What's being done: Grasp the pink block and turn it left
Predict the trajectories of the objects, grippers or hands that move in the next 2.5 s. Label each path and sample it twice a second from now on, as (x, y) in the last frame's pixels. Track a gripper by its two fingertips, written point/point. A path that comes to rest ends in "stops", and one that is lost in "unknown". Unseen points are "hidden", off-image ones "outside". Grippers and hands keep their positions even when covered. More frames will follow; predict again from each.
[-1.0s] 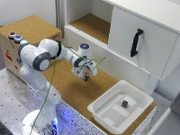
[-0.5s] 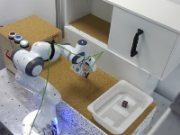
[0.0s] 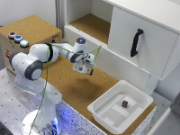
small reddish-pink block: (85, 71) hidden (81, 74) (80, 77) stops
gripper: (86, 68)/(82, 67) (86, 68)/(82, 68) (83, 71)/(80, 73) (83, 73)/(80, 75) (84, 71)/(80, 74) (86, 68)/(77, 71)

